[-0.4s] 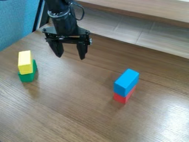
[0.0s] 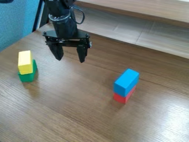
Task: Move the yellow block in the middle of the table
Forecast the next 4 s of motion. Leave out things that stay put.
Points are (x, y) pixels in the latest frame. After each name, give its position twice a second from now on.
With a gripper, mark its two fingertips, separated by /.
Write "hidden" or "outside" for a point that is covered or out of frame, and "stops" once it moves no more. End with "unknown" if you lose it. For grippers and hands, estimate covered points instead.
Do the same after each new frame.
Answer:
yellow block: (25, 62) (25, 62) (25, 62) (25, 62) (25, 62) (25, 62) (25, 62) (31, 63) (60, 64)
black robot gripper: (59, 60)/(82, 62) (40, 56)/(63, 56) (21, 52)/(45, 50) (11, 53)/(35, 50) (10, 59)/(34, 56) (13, 65)/(36, 62) (17, 67)/(34, 65) (23, 67)/(39, 65) (53, 66)/(67, 67)

